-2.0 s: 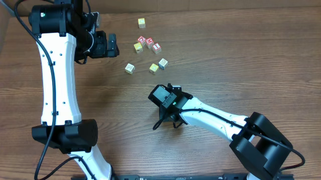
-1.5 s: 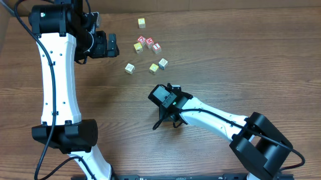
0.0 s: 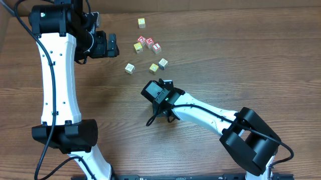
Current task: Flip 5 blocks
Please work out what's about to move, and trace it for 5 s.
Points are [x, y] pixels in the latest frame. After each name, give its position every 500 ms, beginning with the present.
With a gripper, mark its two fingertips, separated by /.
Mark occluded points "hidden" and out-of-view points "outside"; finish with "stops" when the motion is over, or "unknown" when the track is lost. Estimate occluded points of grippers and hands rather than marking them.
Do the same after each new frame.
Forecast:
robot's right gripper: [164, 108]/[166, 108] [165, 109]/[168, 109] [166, 108]/[169, 107] [166, 109]/[169, 109] [171, 113]/[172, 113] [172, 113]/[173, 113] [173, 112]/[173, 112] [170, 115]/[170, 115] [165, 108]/[165, 108] [168, 110]/[168, 110] [169, 109]/[169, 109]

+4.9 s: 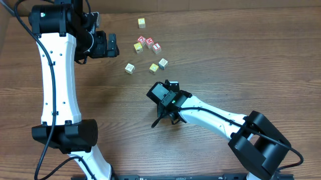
robot's right gripper: [169, 109]/[169, 109] [168, 109]/[168, 109] [153, 83]/[171, 81] [163, 53]/[178, 48] [161, 67]/[171, 62] [159, 67]/[169, 62] [161, 66]/[167, 63] [162, 67]/[167, 64] [163, 54]/[169, 52] [156, 100]/[162, 99] [155, 111]/[162, 110]

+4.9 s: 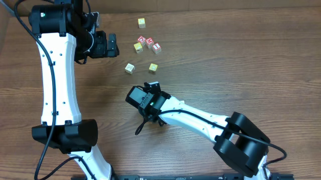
robot's right gripper: [155, 111]/[161, 110] [152, 111]/[166, 108] [151, 119]/[151, 119] [157, 117]/[157, 117] [155, 116]/[155, 116] [150, 108]/[150, 108] [155, 107]/[155, 107] [158, 107]/[158, 107] [161, 107]/[161, 107] [162, 106]/[162, 106] [163, 105]/[163, 105]

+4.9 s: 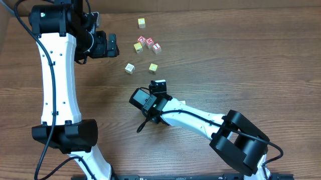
robot's right gripper: [163, 105]/[163, 105] [161, 104]/[163, 104] [147, 76]/[163, 76] [148, 58]/[164, 61] [152, 69]/[159, 70] [162, 71]/[169, 72] [150, 97]/[156, 97] [142, 108]/[150, 107] [144, 109]/[156, 107] [141, 110]/[149, 109] [141, 114]/[141, 114]

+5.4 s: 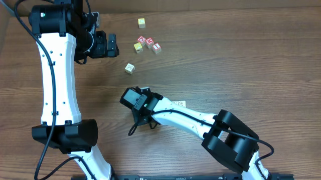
robot's right gripper: [146, 116]/[146, 116] [153, 108]/[153, 108] [152, 107]/[152, 107] [154, 105]/[154, 105] [148, 107]/[150, 107] [154, 117]/[154, 117] [159, 114]/[159, 114] [160, 112]/[160, 112] [160, 112]/[160, 112] [187, 73]/[203, 76] [237, 57]/[259, 70]

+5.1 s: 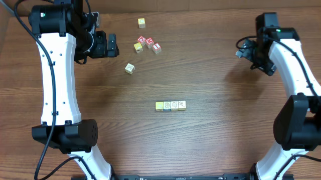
robot's left gripper: [87, 56]/[115, 52] [87, 56]/[115, 52] [87, 53]/[115, 50] [114, 42]/[115, 42] [121, 46]/[146, 43] [128, 63]/[144, 62] [121, 65]/[136, 65] [123, 62]/[136, 63] [125, 69]/[137, 70] [130, 70]/[134, 71] [128, 66]/[132, 67]

